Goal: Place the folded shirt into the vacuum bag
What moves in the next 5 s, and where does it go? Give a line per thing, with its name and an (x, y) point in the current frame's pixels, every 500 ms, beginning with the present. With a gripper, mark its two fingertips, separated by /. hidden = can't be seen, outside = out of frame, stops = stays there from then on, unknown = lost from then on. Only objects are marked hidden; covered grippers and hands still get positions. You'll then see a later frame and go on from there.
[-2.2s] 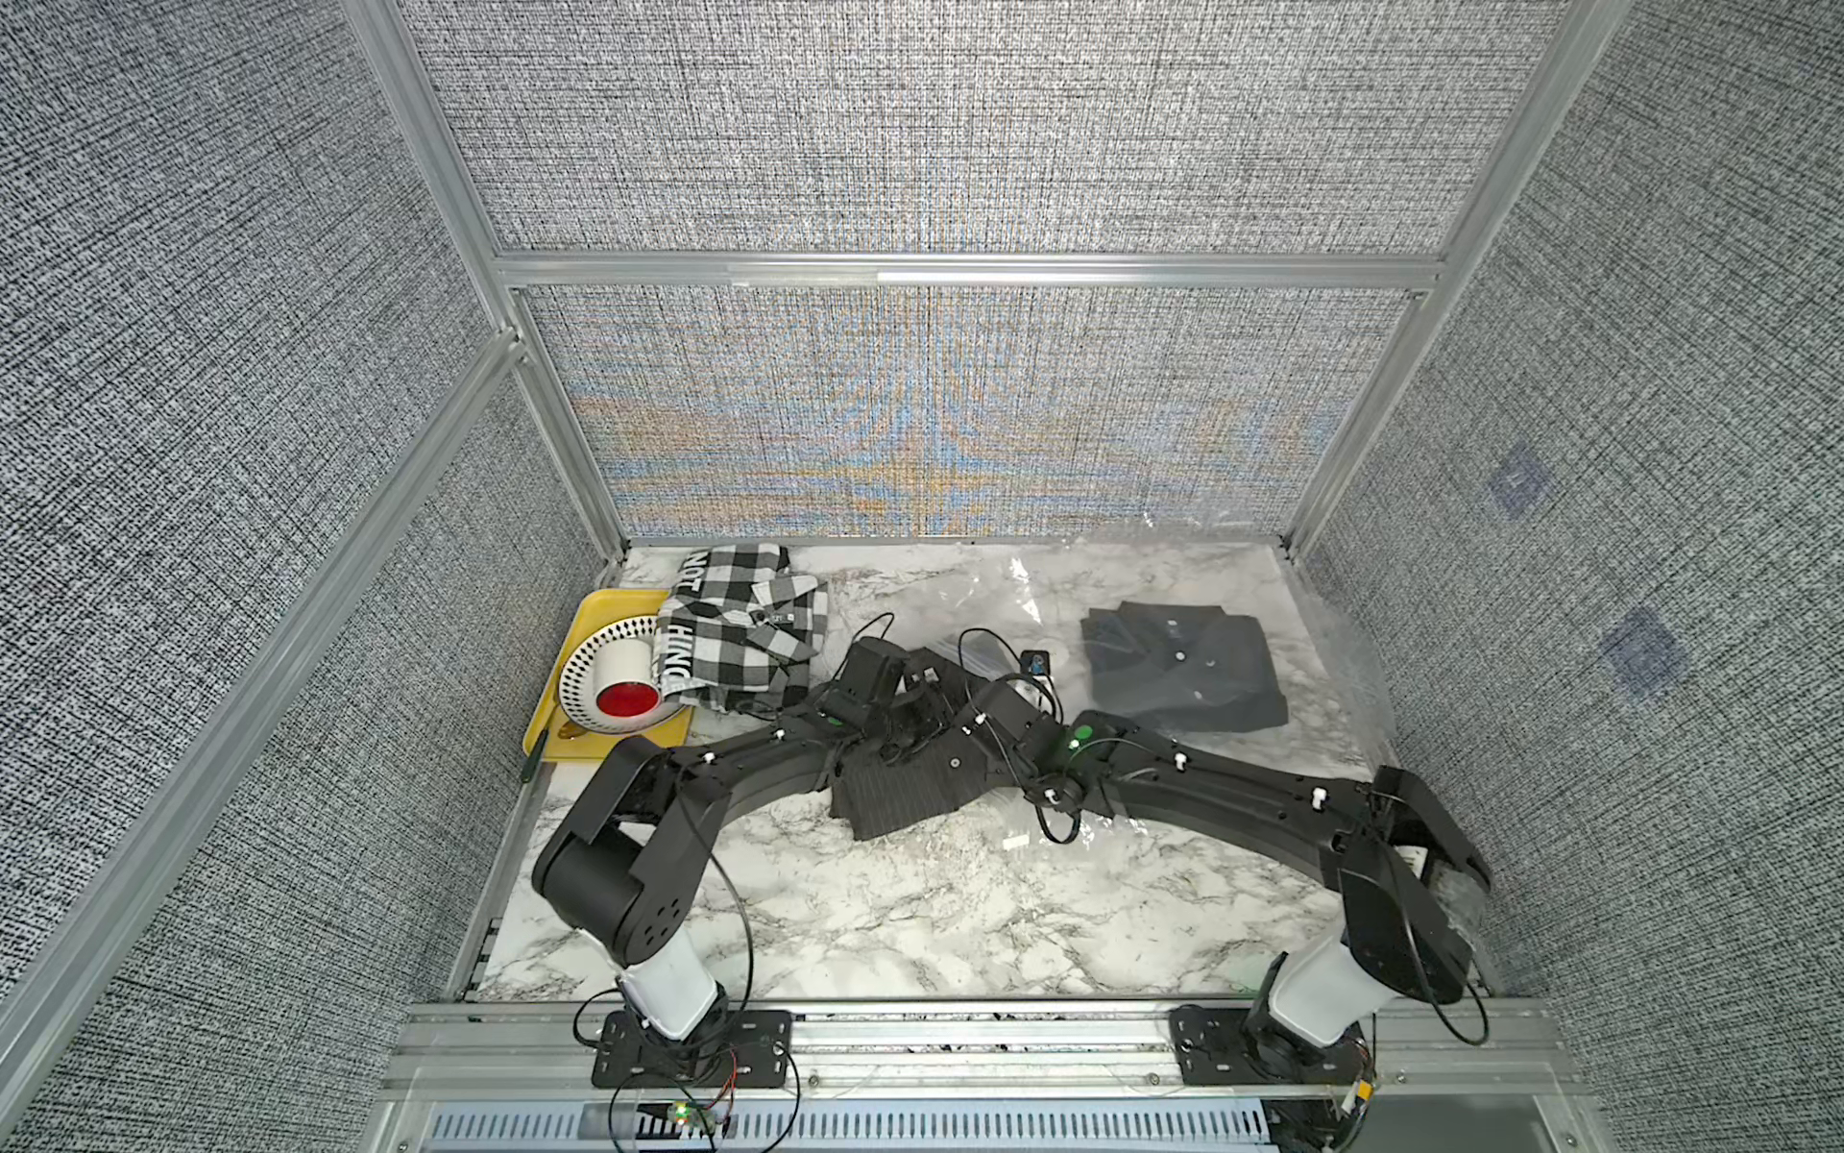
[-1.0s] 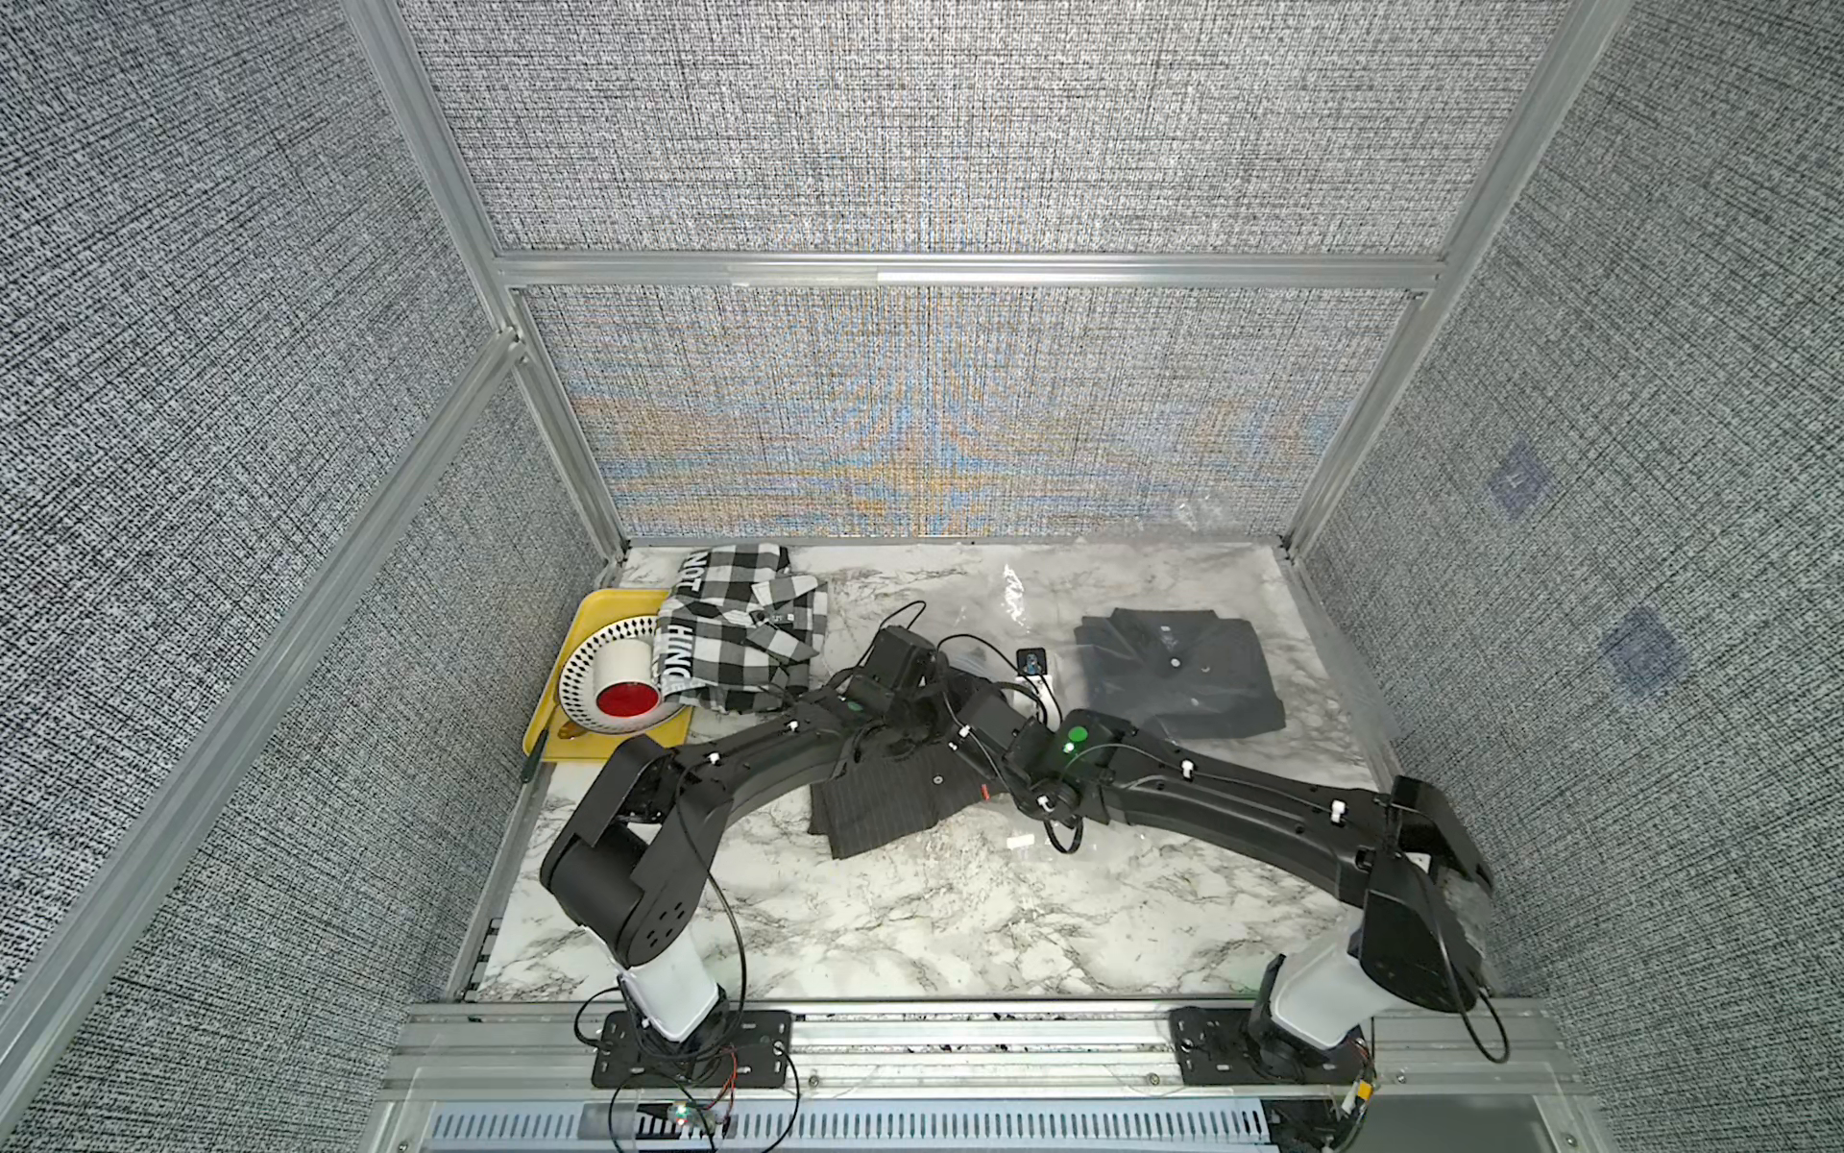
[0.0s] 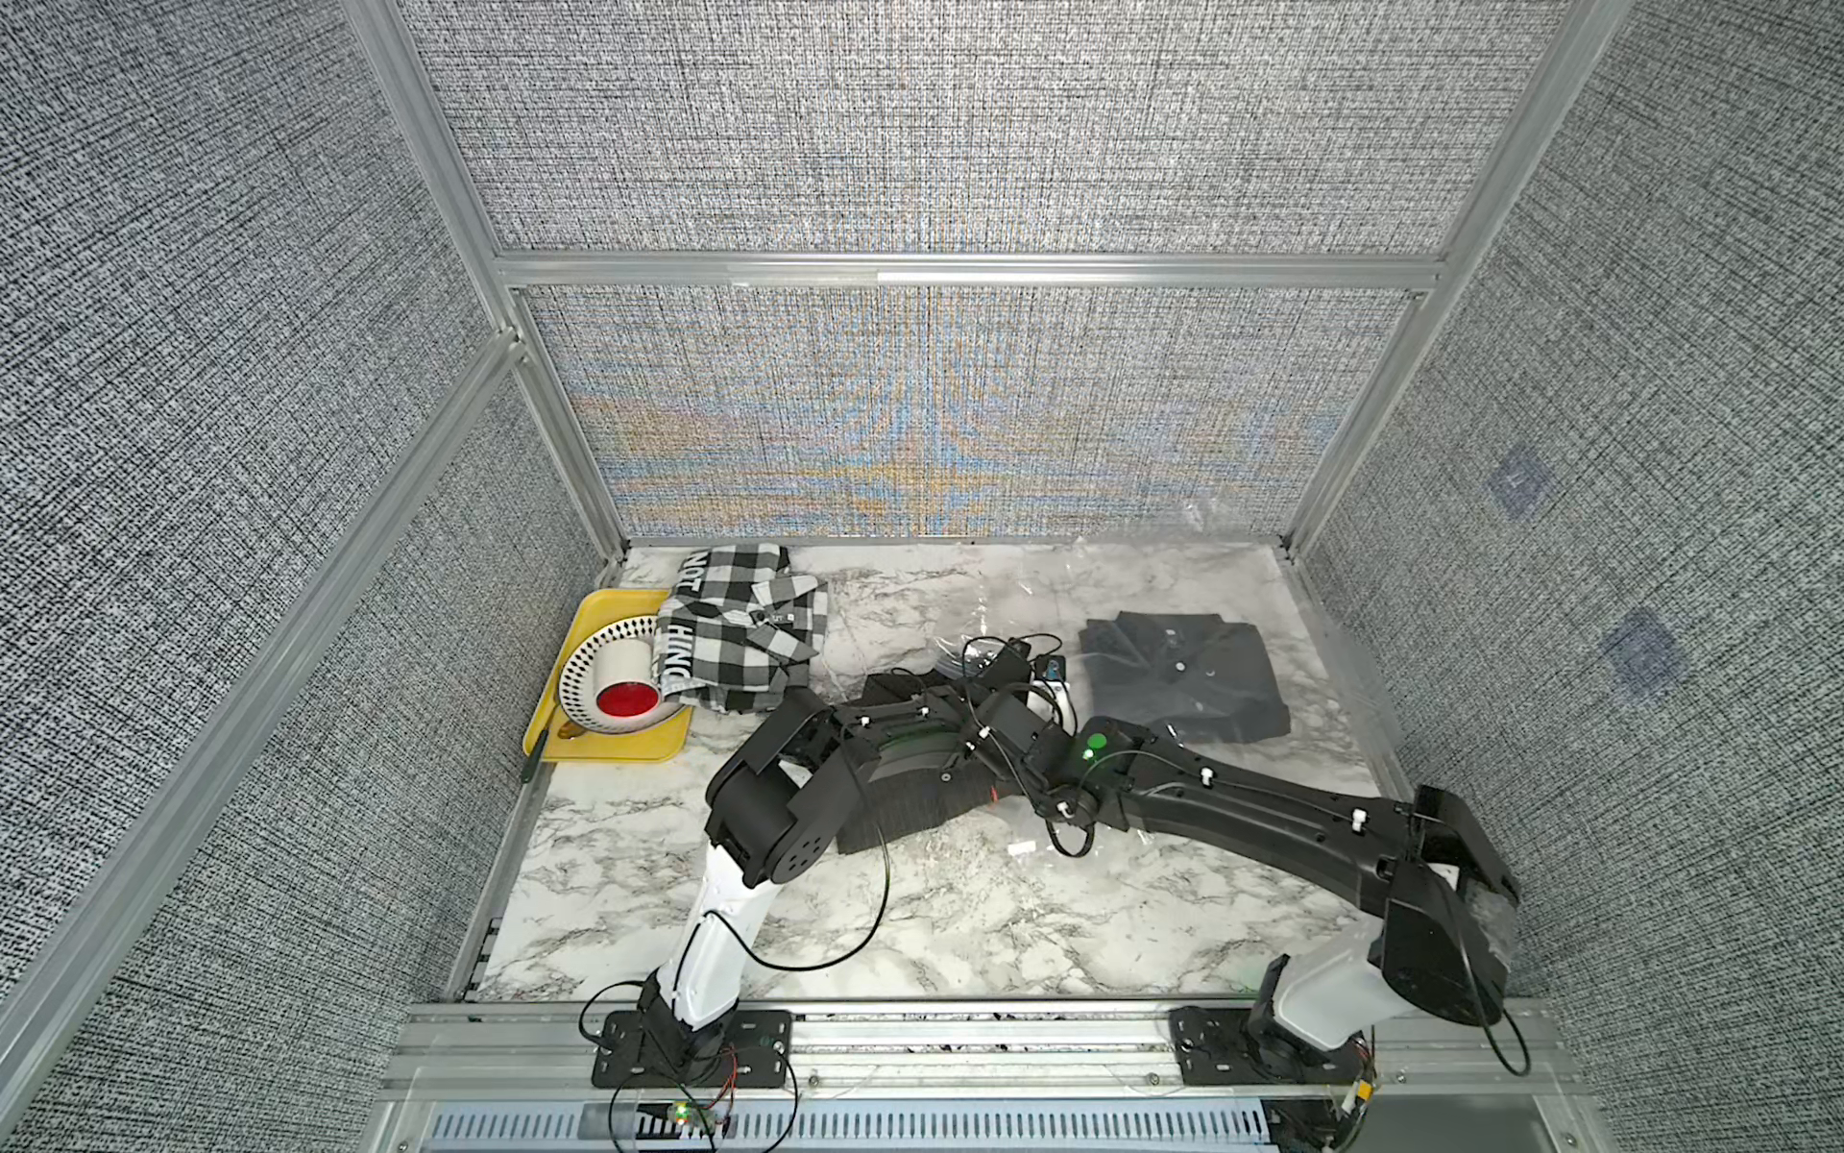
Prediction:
black pinstriped shirt: (911, 770) (911, 766) (915, 760) (928, 747) (932, 744) (948, 735) (960, 740) (949, 748) (934, 756) (931, 758) (955, 725)
clear vacuum bag: (1132, 689) (1131, 691) (1127, 694) (1124, 706) (1138, 719) stops
gray folded shirt: (1184, 677) (1183, 679) (1179, 684) (1179, 705) (1197, 727) (1216, 729) (1209, 732) stops
robot's left gripper: (973, 711)/(1019, 731) (963, 711)/(968, 712) (974, 683)/(979, 681) (1005, 668)/(1008, 664) (1007, 692)/(1011, 689) (1026, 680)/(1030, 676) (1056, 696)/(1060, 693) (1028, 740)/(1033, 737) (1018, 741)/(1021, 738) (1015, 735)/(1019, 731) (1029, 655)/(1032, 652)
robot's right gripper: (1032, 748)/(1032, 748) (1029, 752)/(1029, 752) (1012, 750)/(1012, 750) (986, 748)/(986, 748) (983, 738)/(983, 738) (1005, 740)/(1005, 740) (992, 730)/(992, 730) (996, 727)/(997, 727) (971, 699)/(1011, 691) (988, 662)/(989, 661) (994, 650)/(994, 650)

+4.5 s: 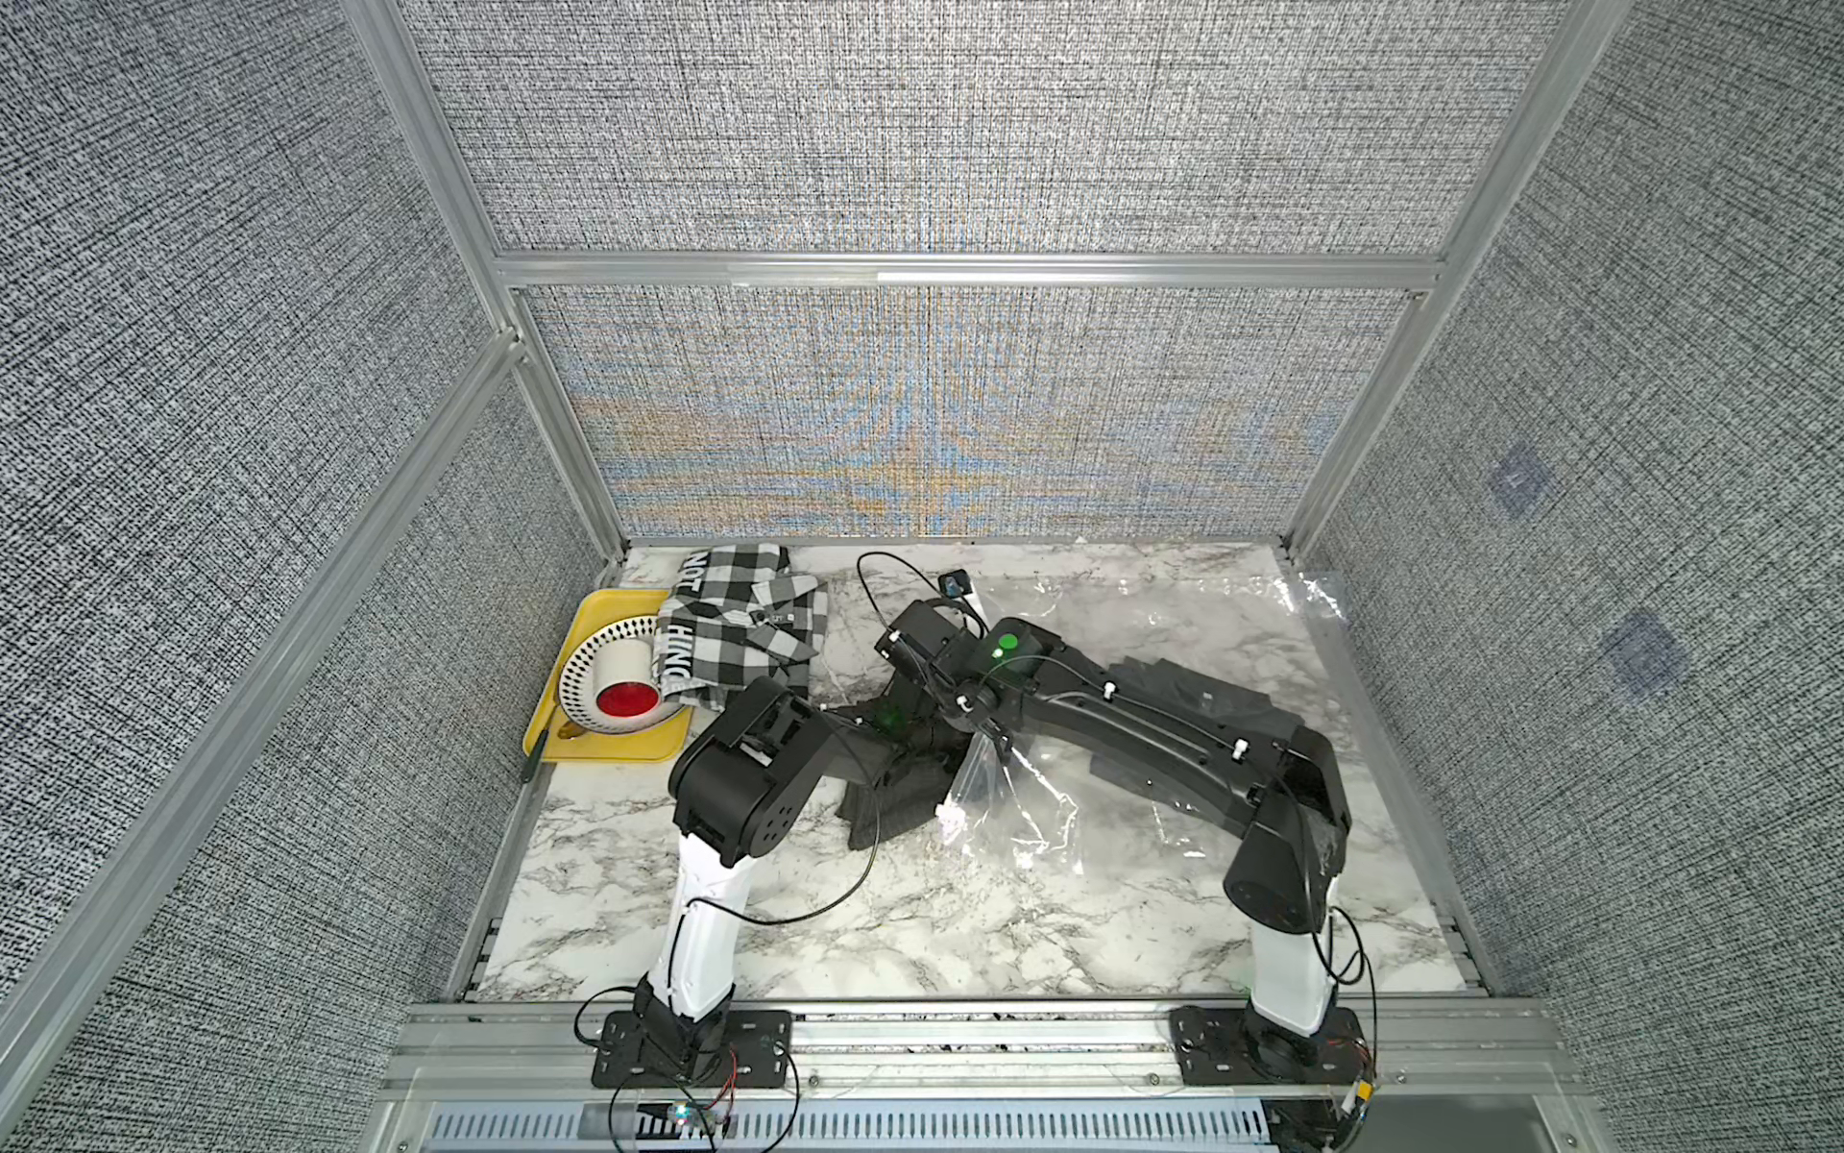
black pinstriped shirt: (931, 758) (955, 725) (972, 729) (975, 746) (981, 740) (992, 724) (1000, 718) (1006, 719) (1012, 720) (1030, 714) (1057, 703)
clear vacuum bag: (1135, 718) (1137, 716) (1131, 711) (1114, 707) (1106, 705) (1104, 704) stops
gray folded shirt: (1196, 729) (1196, 725) (1189, 724) (1172, 722) (1165, 721) (1166, 721) (1166, 720) (1164, 719) (1162, 718) stops
robot's left gripper: (1015, 735)/(1019, 731) (1029, 655)/(1032, 652) (1060, 663)/(1061, 659) (1076, 713)/(1079, 711) (1083, 725)/(1087, 724) (1105, 710)/(1108, 709) (1107, 673)/(1108, 668) (1088, 672)/(1091, 667) (1090, 706)/(1094, 702) (1116, 699)/(1119, 697) (1118, 646)/(1119, 643)
robot's right gripper: (988, 662)/(989, 661) (994, 650)/(994, 650) (958, 648)/(958, 648) (940, 634)/(940, 634) (928, 662)/(928, 662) (941, 661)/(941, 661) (943, 697)/(943, 697) (931, 698)/(931, 698) (961, 677)/(961, 677) (932, 656)/(932, 655) (934, 682)/(934, 682)

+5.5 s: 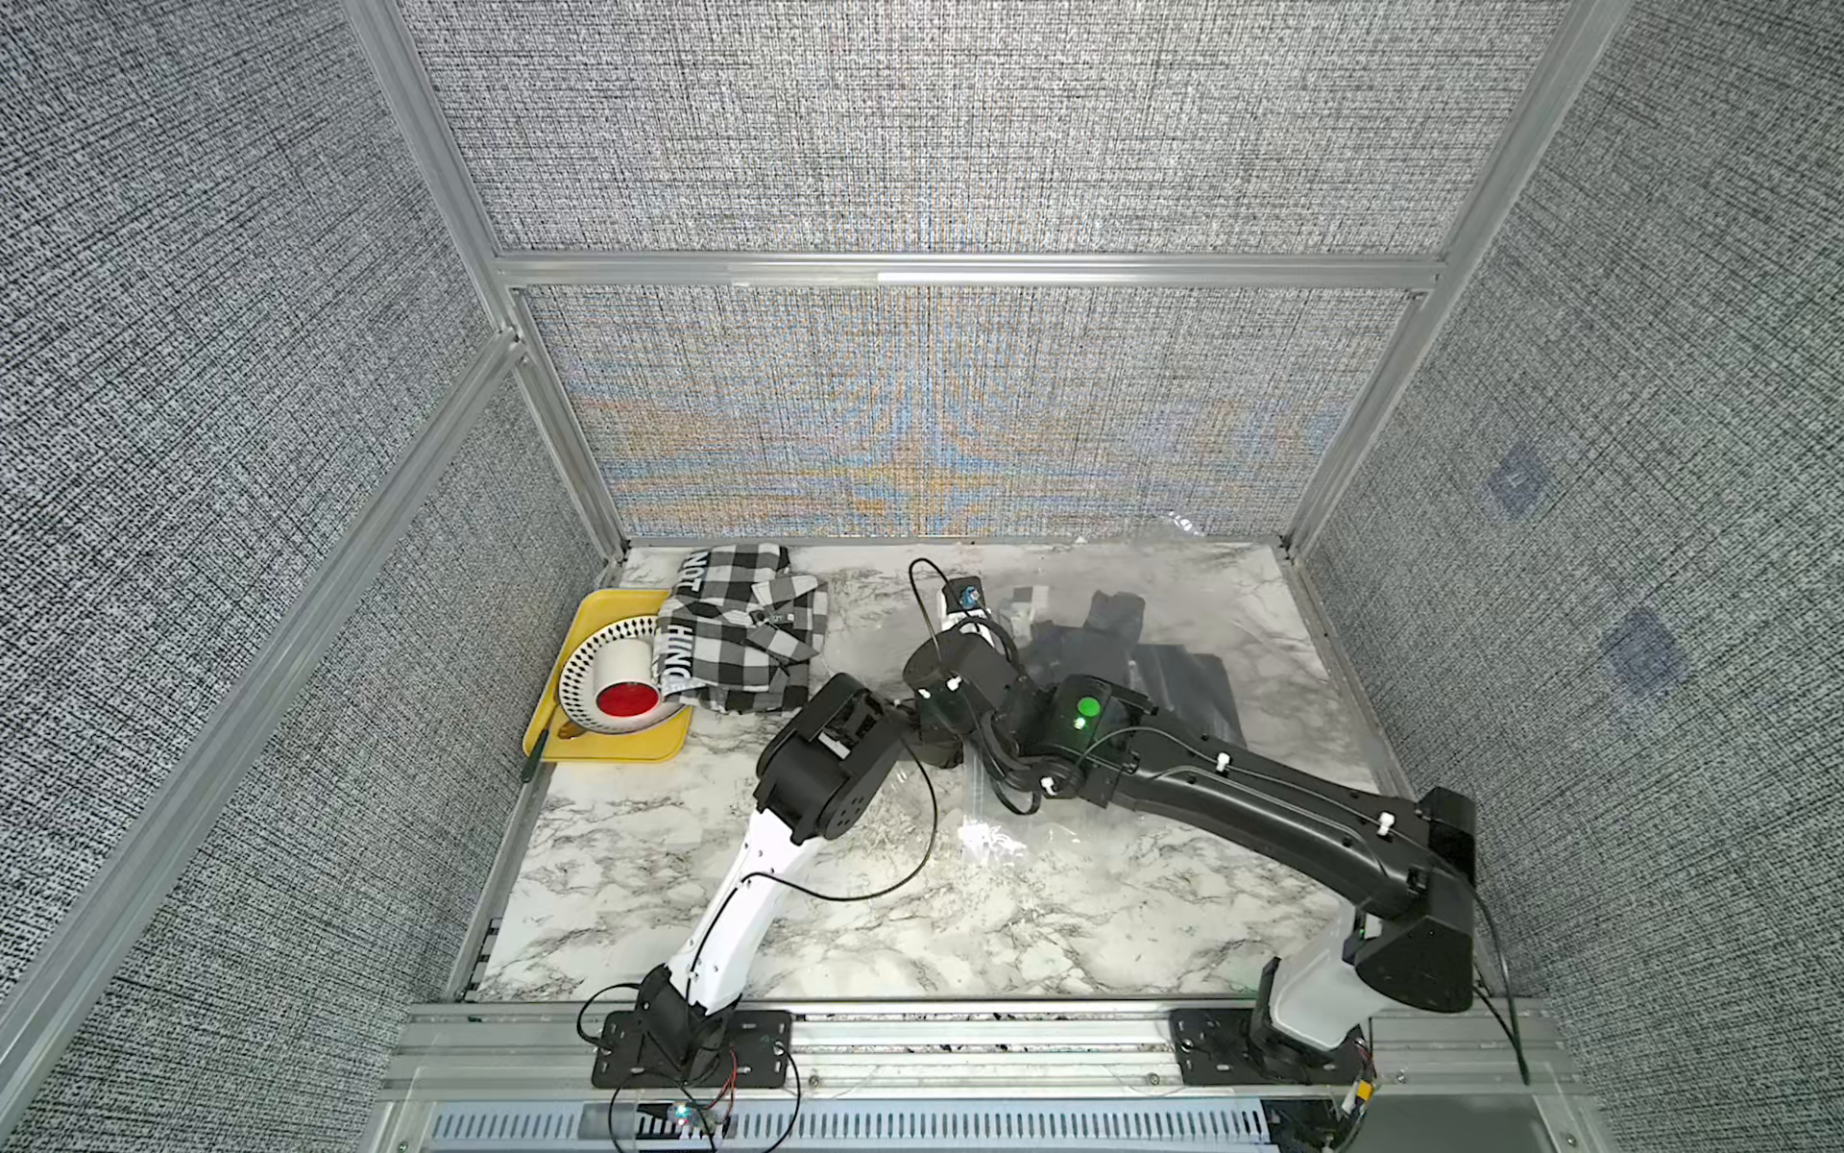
robot's left gripper: (1118, 639)/(1118, 636) (1117, 618)/(1119, 616) (1126, 637)/(1129, 635) (1141, 668)/(1150, 664) (1130, 689)/(1164, 674) (1131, 699)/(1162, 680) (1055, 755)/(1096, 743) (1028, 760)/(1066, 751) (983, 773)/(1031, 772) (959, 788)/(1011, 792) (917, 803)/(974, 817)
robot's right gripper: (940, 671)/(940, 671) (936, 677)/(936, 677) (939, 679)/(939, 679) (957, 685)/(957, 685) (952, 678)/(952, 678) (961, 664)/(961, 664) (972, 692)/(972, 692) (975, 678)/(975, 678) (984, 677)/(984, 677) (972, 678)/(973, 678) (984, 669)/(984, 669)

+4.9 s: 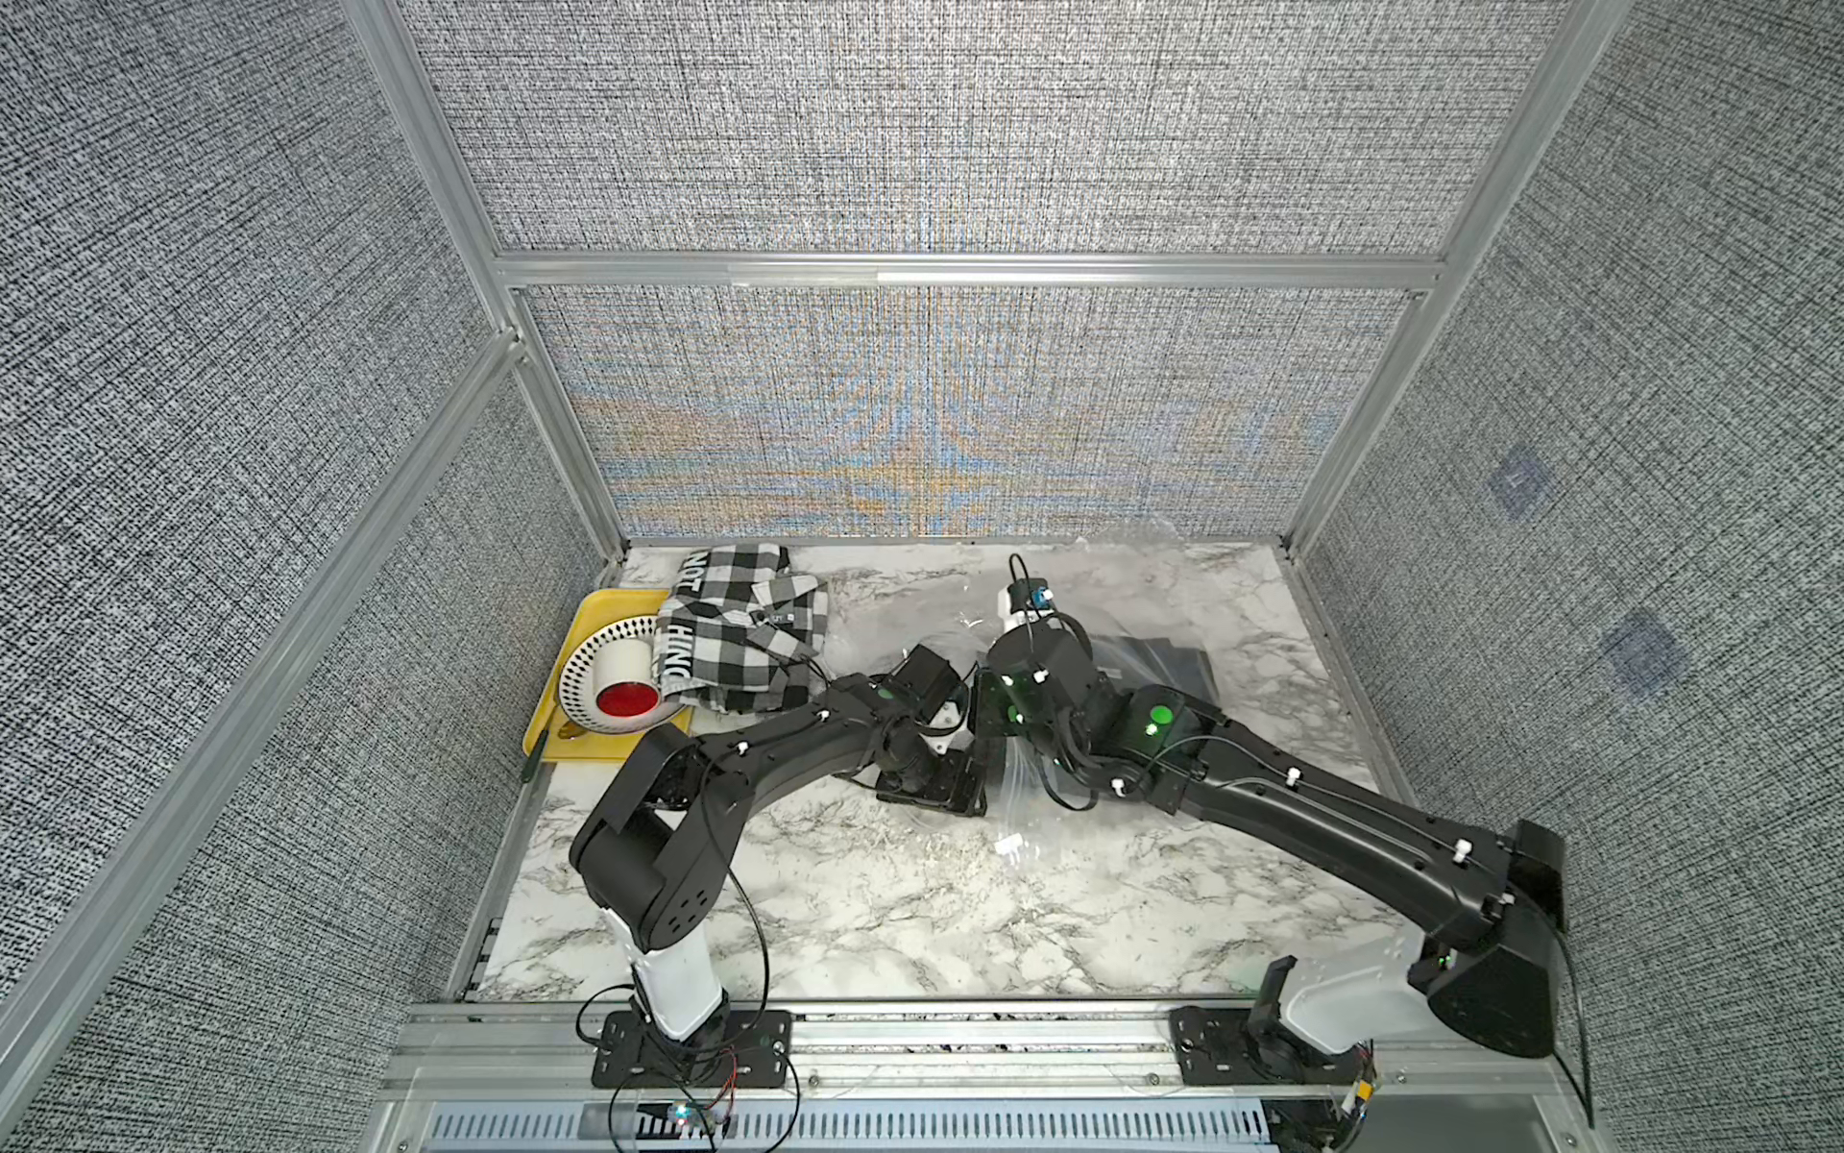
black and white plaid shirt: (741, 628) (741, 628) (741, 628) (741, 628) (741, 628) (741, 628) (741, 628) (741, 628) (741, 628) (746, 648) (756, 680)
robot's left gripper: (927, 802)/(983, 812) (894, 787)/(953, 809) (869, 770)/(932, 785) (824, 744)/(892, 742) (814, 742)/(881, 732) (732, 733)/(800, 702) (693, 723)/(751, 676) (668, 724)/(714, 676) (665, 703)/(702, 655) (682, 670)/(683, 668) (715, 676)/(717, 674)
robot's right gripper: (983, 671)/(983, 671) (994, 671)/(994, 671) (1005, 691)/(1005, 691) (1022, 662)/(1022, 662) (1082, 655)/(1082, 655) (1045, 663)/(1045, 663) (1044, 668)/(1044, 668) stops

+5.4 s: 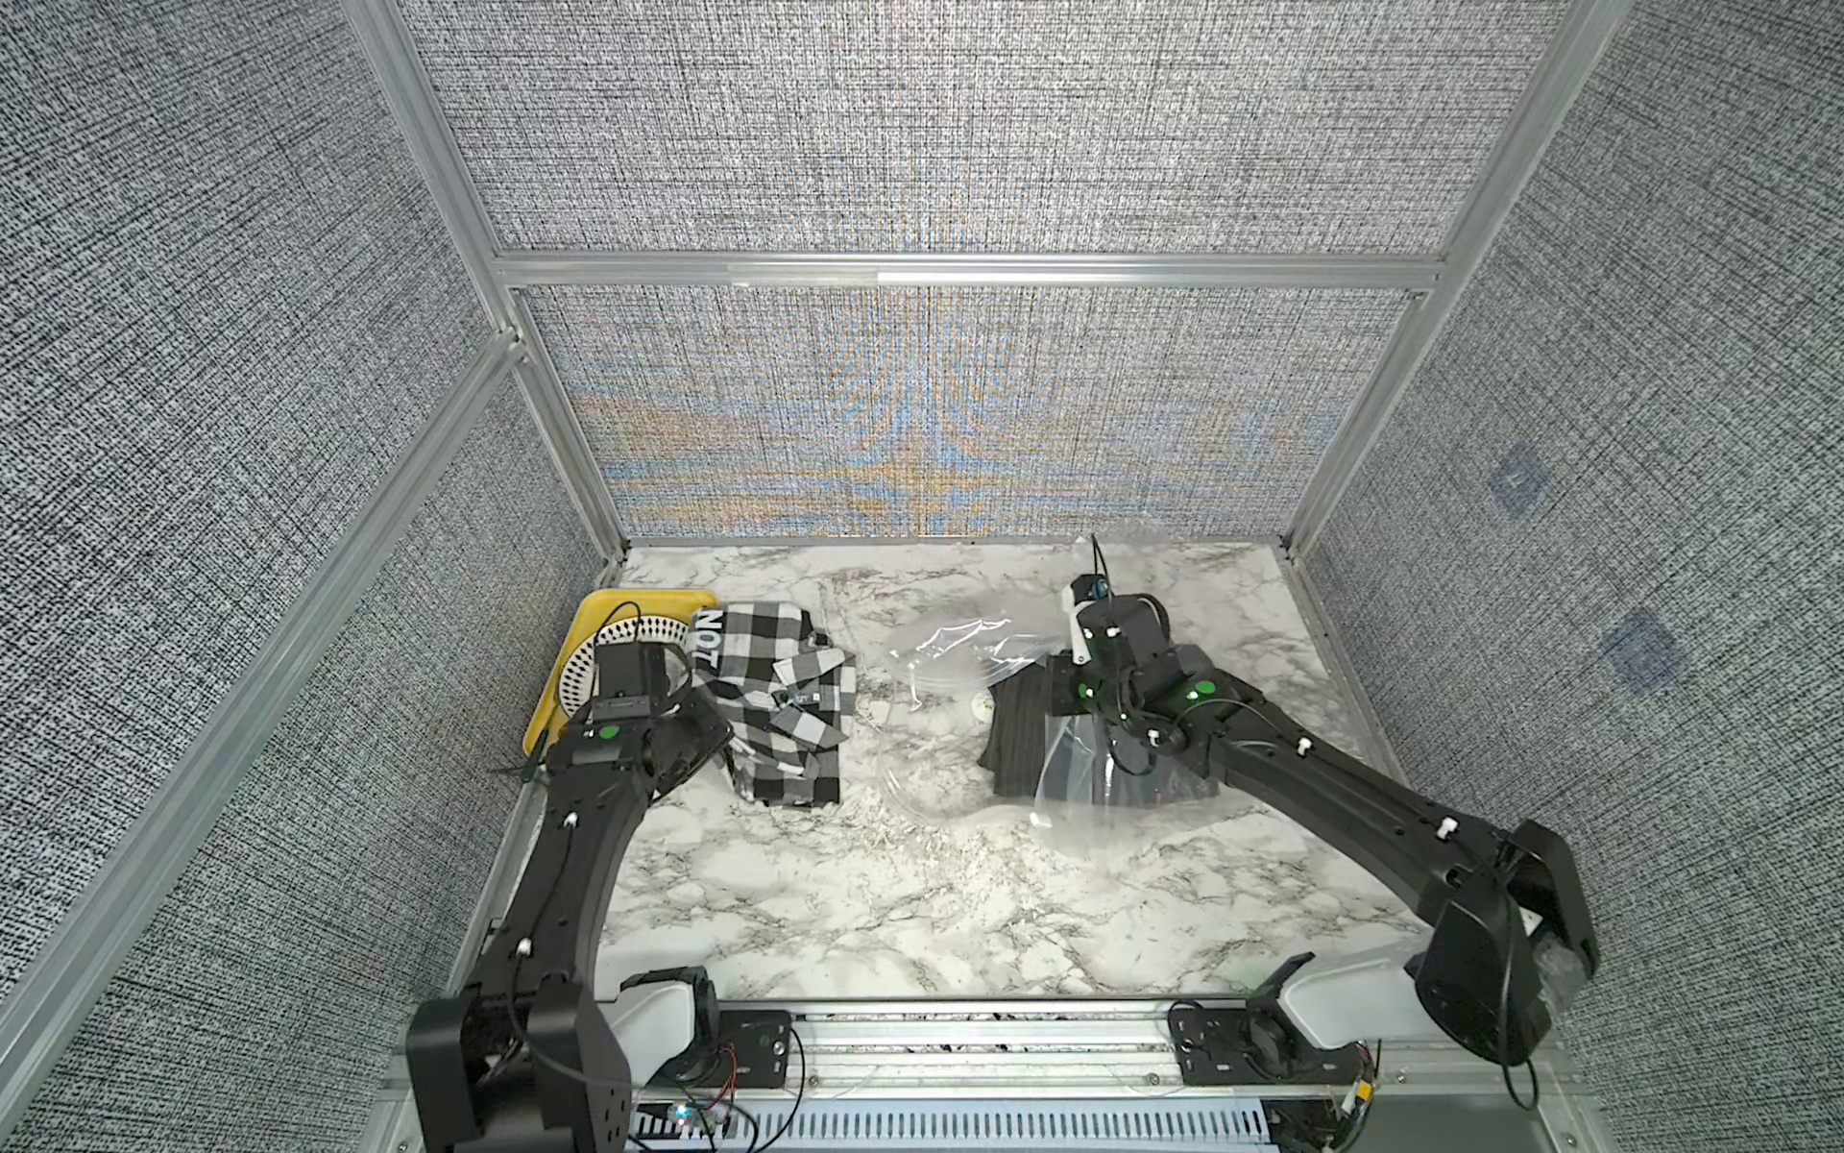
clear vacuum bag: (1080, 692) (1098, 695) (1109, 712) stops
black and white plaid shirt: (764, 706) (764, 706) (764, 706) (764, 706) (776, 703) (827, 689) (827, 689) (827, 689) (827, 692) (847, 735) (815, 770)
robot's left gripper: (704, 743)/(726, 722) (722, 745)/(773, 705) (832, 721)/(879, 693) (749, 718)/(806, 691) (773, 781)/(832, 761) (865, 683)/(927, 662) (767, 646)/(830, 625) (756, 651)/(811, 638) (758, 673)/(811, 657) (754, 738)/(808, 714) (730, 815)/(788, 777)
robot's right gripper: (1050, 666)/(1050, 666) (1096, 655)/(1096, 655) (1078, 702)/(1078, 702) (1085, 726)/(1085, 726) (1100, 684)/(1100, 684) (1105, 681)/(1106, 681) (1105, 683)/(1105, 683) (1092, 681)/(1092, 681) (1087, 679)/(1087, 679) (1090, 689)/(1090, 689) (1079, 694)/(1079, 694)

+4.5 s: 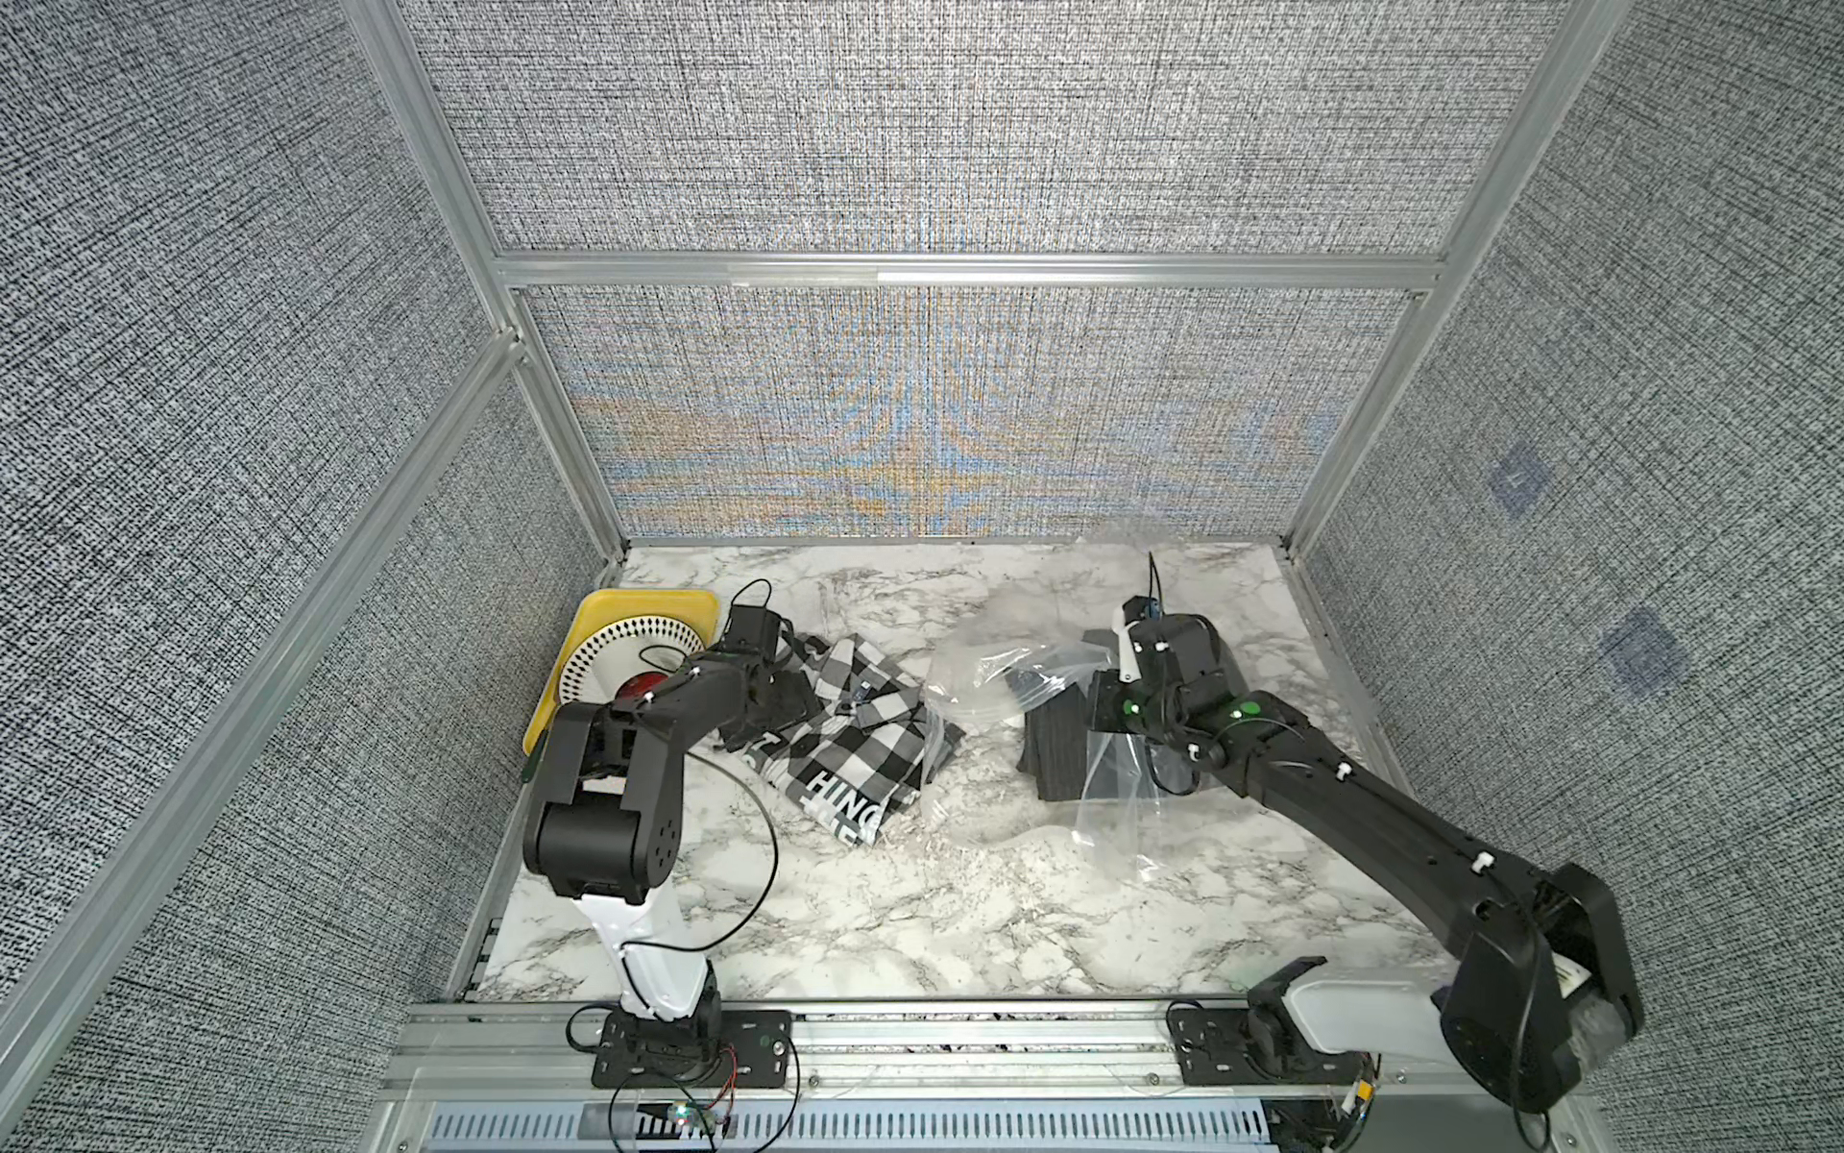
black and white plaid shirt: (847, 735) (815, 770) (803, 779) (790, 789) (778, 798) (768, 813) (764, 819) stops
robot's left gripper: (754, 738)/(808, 714) (730, 815)/(788, 777) (747, 778)/(809, 746) (778, 754)/(838, 731) (747, 790)/(808, 757) (716, 805)/(776, 764) (827, 776)/(880, 744) (889, 728)/(921, 708) (889, 681)/(938, 655) (806, 767)/(872, 745) (814, 821)/(884, 819)
robot's right gripper: (1090, 689)/(1090, 689) (1079, 694)/(1079, 694) (1075, 698)/(1076, 698) (1070, 697)/(1070, 697) (1070, 704)/(1070, 704) (1052, 715)/(1052, 715) (1019, 680)/(1019, 680) (1034, 676)/(1034, 676) (1052, 681)/(1052, 681) (1028, 701)/(1028, 701) (1025, 705)/(1025, 705)

